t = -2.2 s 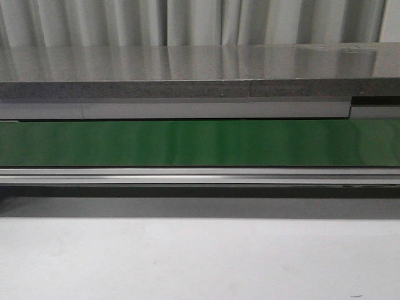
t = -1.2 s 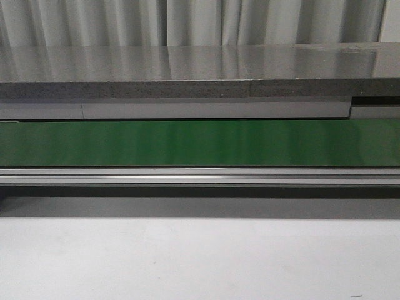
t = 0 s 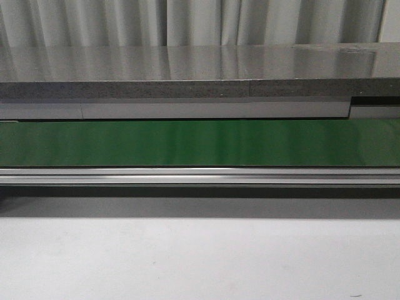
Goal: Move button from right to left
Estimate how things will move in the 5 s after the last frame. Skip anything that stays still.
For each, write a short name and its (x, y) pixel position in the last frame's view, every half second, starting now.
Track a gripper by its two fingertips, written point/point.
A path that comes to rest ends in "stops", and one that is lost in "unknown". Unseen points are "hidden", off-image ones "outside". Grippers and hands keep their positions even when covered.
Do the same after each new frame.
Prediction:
black push button with orange cap: hidden hidden hidden (399, 122) (389, 129) (366, 131) (338, 131) (311, 131) (282, 131) (254, 131) (226, 132)

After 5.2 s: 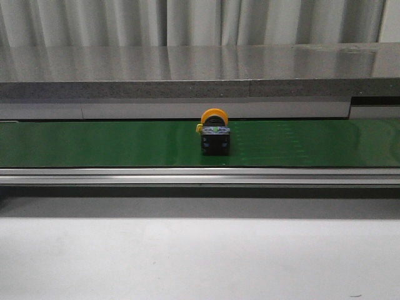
black push button with orange cap: (214, 132) (188, 132) (161, 132) (133, 132) (121, 132) (63, 84) hidden hidden hidden hidden hidden
black robot gripper: outside (0, 61)/(67, 57) (70, 94)/(137, 86) (95, 129)/(159, 124) (101, 148)/(138, 145) (41, 103)/(74, 100) outside outside outside outside outside

